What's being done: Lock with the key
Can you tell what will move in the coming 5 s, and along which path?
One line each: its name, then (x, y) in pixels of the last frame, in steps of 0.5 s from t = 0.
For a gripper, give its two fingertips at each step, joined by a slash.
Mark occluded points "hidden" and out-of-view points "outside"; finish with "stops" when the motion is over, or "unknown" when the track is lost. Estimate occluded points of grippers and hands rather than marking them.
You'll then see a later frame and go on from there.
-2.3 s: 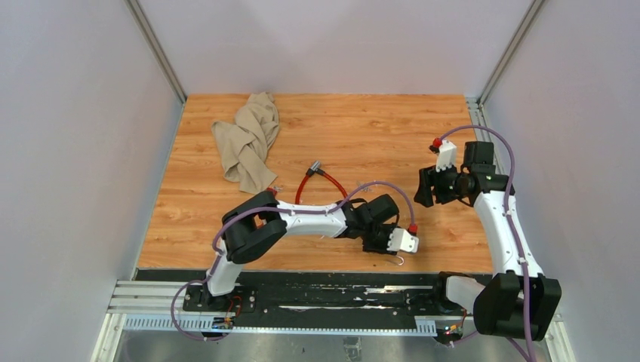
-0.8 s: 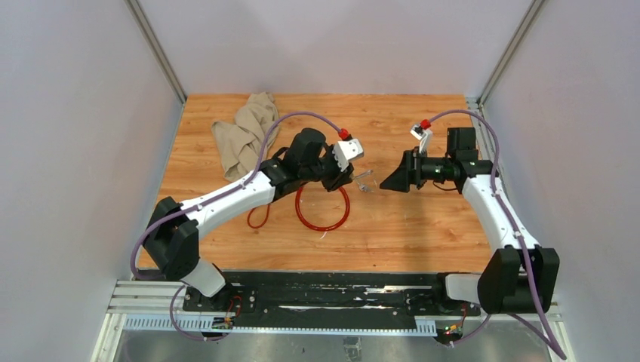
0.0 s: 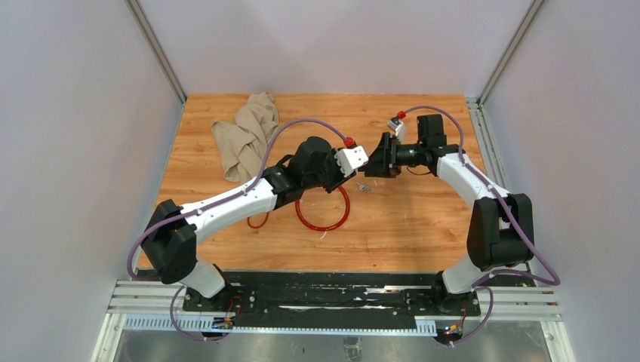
left gripper: (354, 177)/(357, 171) (355, 179)/(358, 173) (357, 182)/(360, 175) (356, 183)/(359, 176) (354, 186)/(358, 179) stops

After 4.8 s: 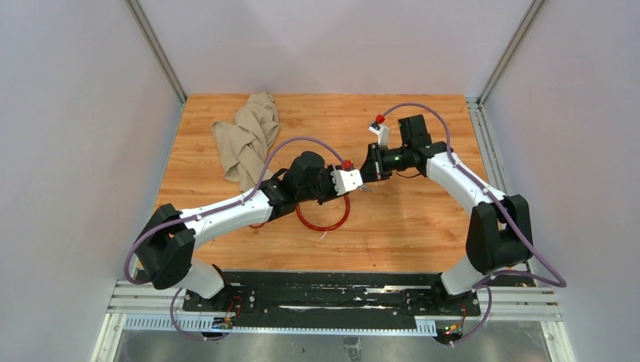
left gripper: (354, 191)/(357, 183) (354, 192)/(356, 185) (353, 194)/(355, 186) (352, 196)/(354, 188) (353, 201)/(354, 193) (356, 203)/(356, 195) (362, 201)/(362, 193) (364, 204)/(363, 189) (357, 217)/(352, 171) (351, 201)/(353, 180) (355, 209)/(359, 200)
right gripper: (357, 182)/(357, 177) (355, 184)/(355, 179) (353, 187)/(352, 181) (351, 190)/(350, 184) (349, 194)/(347, 188) (350, 195)/(348, 189) (354, 191)/(352, 185) (357, 191)/(355, 185) (362, 190)/(361, 185) (366, 201)/(365, 197) (364, 204)/(363, 200)

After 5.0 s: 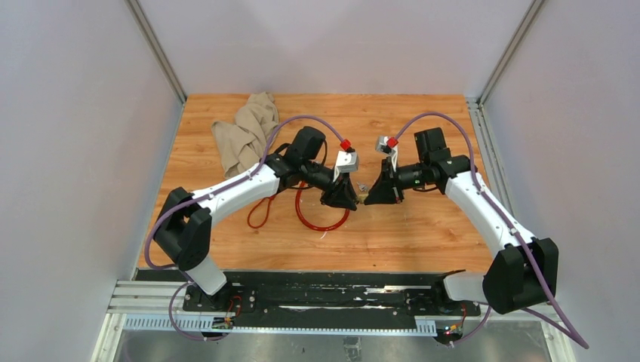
small brass padlock: (361, 199) (364, 204) (368, 205) (371, 202) (384, 193) (398, 179) hidden (377, 235) (379, 235) stops
left gripper: (355, 210)/(359, 201) (357, 210)/(360, 204) (361, 211)/(364, 205) (359, 208)/(363, 202) (355, 215)/(359, 209) (365, 232)/(371, 225) (371, 235)/(385, 221) (353, 222)/(368, 210) (330, 205)/(345, 191) (307, 190)/(324, 169) (287, 177)/(306, 151)
right gripper: (364, 204)/(363, 200) (366, 208)/(364, 204) (371, 209)/(369, 205) (373, 207)/(371, 202) (384, 198)/(382, 193) (397, 191)/(395, 187) (396, 214)/(393, 210) (383, 235)/(379, 231) (388, 224)/(382, 219) (400, 202)/(392, 196) (411, 183)/(400, 176)

